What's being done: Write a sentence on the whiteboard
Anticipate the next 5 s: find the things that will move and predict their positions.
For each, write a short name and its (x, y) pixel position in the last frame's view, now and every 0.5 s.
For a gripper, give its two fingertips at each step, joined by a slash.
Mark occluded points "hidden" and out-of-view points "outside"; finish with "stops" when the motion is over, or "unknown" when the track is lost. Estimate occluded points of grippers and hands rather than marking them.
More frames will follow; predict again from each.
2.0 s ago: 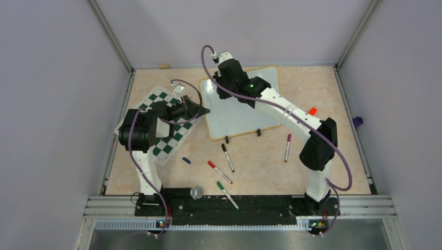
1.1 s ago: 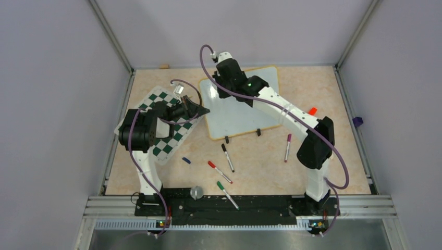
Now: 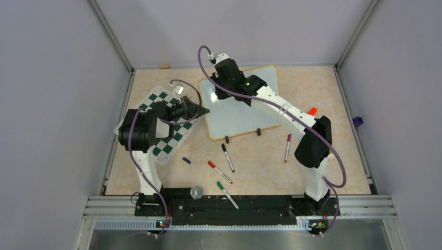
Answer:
robot's right gripper: (217, 92)/(219, 92) (219, 93)/(220, 93) (221, 93)/(222, 92) (221, 91)/(222, 90) (219, 89)/(221, 89) (217, 90)/(218, 89) (217, 89)/(219, 89) (222, 87)/(223, 87) (225, 88)/(226, 88) stops

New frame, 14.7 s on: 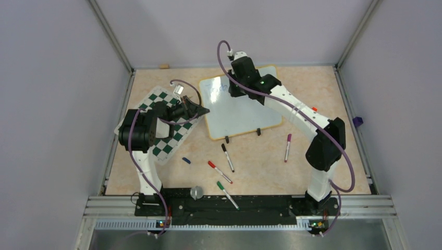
blue marker: (230, 90) (231, 88) (231, 87) (231, 87) (232, 89) (234, 87) (235, 82) (234, 83) (234, 84) (233, 85) (233, 88)
robot's right gripper: (231, 90)/(232, 90) (232, 88)/(233, 87) (231, 86)/(232, 86) (232, 88)/(233, 88) (233, 90)/(234, 89) (235, 87)/(236, 87) (236, 82)/(237, 81) (235, 82)/(236, 82) (234, 84)/(236, 84) (234, 85)/(235, 84) (234, 88)/(236, 87)

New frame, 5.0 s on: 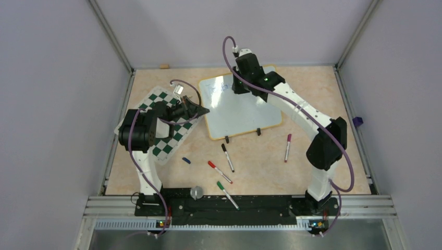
robot's right gripper: (234, 88)/(236, 88) (235, 89)/(237, 89) (236, 85)/(237, 85) (236, 85)/(237, 85) (237, 91)/(238, 91) (236, 92)/(237, 92) (239, 92)/(240, 92) (243, 83)/(244, 83) (239, 82)/(241, 82) stops

